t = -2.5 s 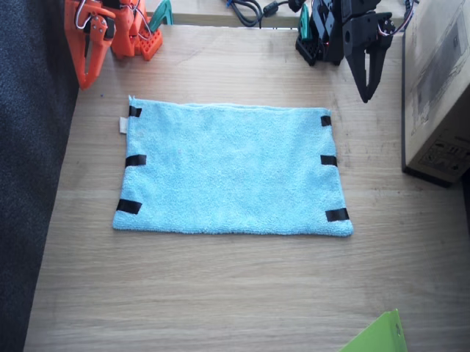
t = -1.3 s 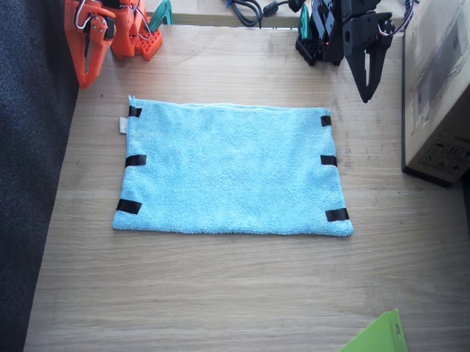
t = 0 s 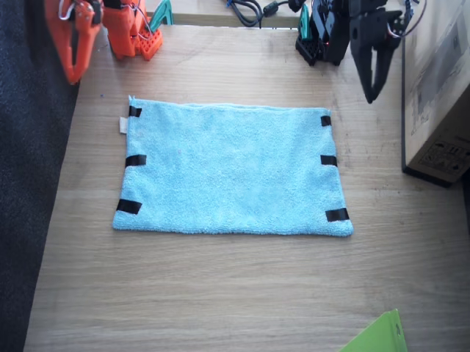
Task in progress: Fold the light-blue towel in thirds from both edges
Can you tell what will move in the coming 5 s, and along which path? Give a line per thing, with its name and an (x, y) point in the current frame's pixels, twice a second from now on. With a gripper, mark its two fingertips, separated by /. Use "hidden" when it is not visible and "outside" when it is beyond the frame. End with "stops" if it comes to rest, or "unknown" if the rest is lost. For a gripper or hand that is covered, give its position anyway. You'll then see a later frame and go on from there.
left gripper: (71, 84)/(75, 82) (87, 111)/(92, 109) (104, 136)/(114, 132) (118, 149)/(133, 144) (117, 144)/(137, 139) (123, 140)/(142, 135) (121, 138)/(139, 132) (122, 136)/(139, 131) (123, 135)/(139, 130) (124, 137)/(141, 132) (125, 141)/(140, 135)
right gripper: (369, 103)/(372, 102) (365, 124)/(369, 122) (360, 134)/(367, 133) (356, 136)/(370, 136) (350, 133)/(367, 134) (351, 133)/(366, 133) (331, 130)/(350, 134) (324, 131)/(345, 135) (324, 135)/(345, 140) stops

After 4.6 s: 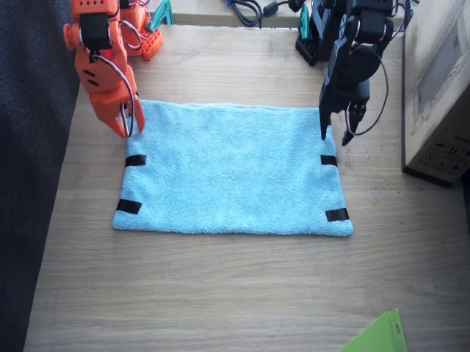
light-blue towel: (232, 170) (232, 170) (232, 170) (232, 170) (232, 169) (231, 169) (235, 168) (239, 168) (246, 168) (254, 167) (260, 167)
left gripper: (124, 138)/(141, 133) (126, 142)/(140, 136) (126, 142)/(140, 136) (126, 141)/(139, 136) (127, 141)/(136, 136) (128, 140)/(134, 136) (142, 132)/(147, 127) (155, 124)/(160, 118) (175, 124)/(180, 118) (200, 130)/(204, 125) (212, 131)/(218, 122)
right gripper: (323, 140)/(343, 145) (324, 137)/(344, 144) (322, 138)/(342, 144) (322, 138)/(338, 141) (322, 136)/(332, 137) (322, 134)/(327, 133) (323, 132)/(327, 131) (323, 131)/(327, 129) stops

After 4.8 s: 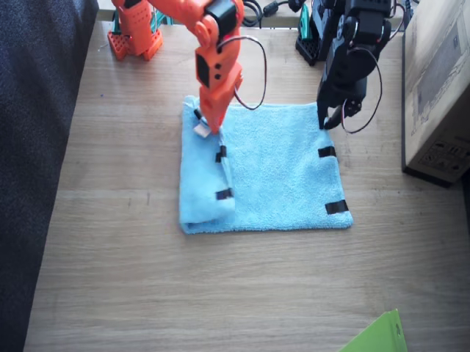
light-blue towel: (259, 167) (260, 167) (261, 166) (260, 164) (252, 164) (242, 163) (237, 163) stops
left gripper: (215, 133)/(219, 128) (206, 127)/(217, 114) (188, 128)/(197, 117) (153, 145)/(156, 142) (157, 146)/(160, 143) (157, 147)/(161, 144) (157, 147)/(161, 144) (158, 147)/(162, 144) (157, 147)/(160, 143) (147, 146)/(151, 142) (151, 139)/(154, 136)
right gripper: (321, 129)/(326, 128) (319, 129)/(324, 128) (317, 125)/(322, 125) (313, 114)/(317, 113) (287, 101)/(292, 101) (261, 95)/(265, 96) (246, 102)/(250, 103) (236, 104)/(242, 110) (242, 107)/(249, 118) (293, 141)/(297, 141) (263, 153)/(267, 154)

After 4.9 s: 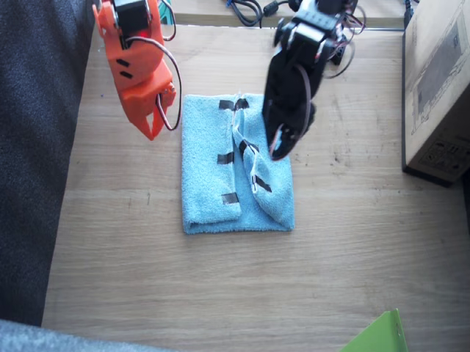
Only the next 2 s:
left gripper: (151, 141)/(154, 137) (152, 134)/(155, 131) (137, 125)/(141, 122) (110, 111)/(113, 108) (89, 97)/(93, 95)
right gripper: (271, 158)/(275, 160) (233, 132)/(237, 132) (279, 88)/(283, 89) (348, 87)/(351, 86) (369, 103)/(372, 101)

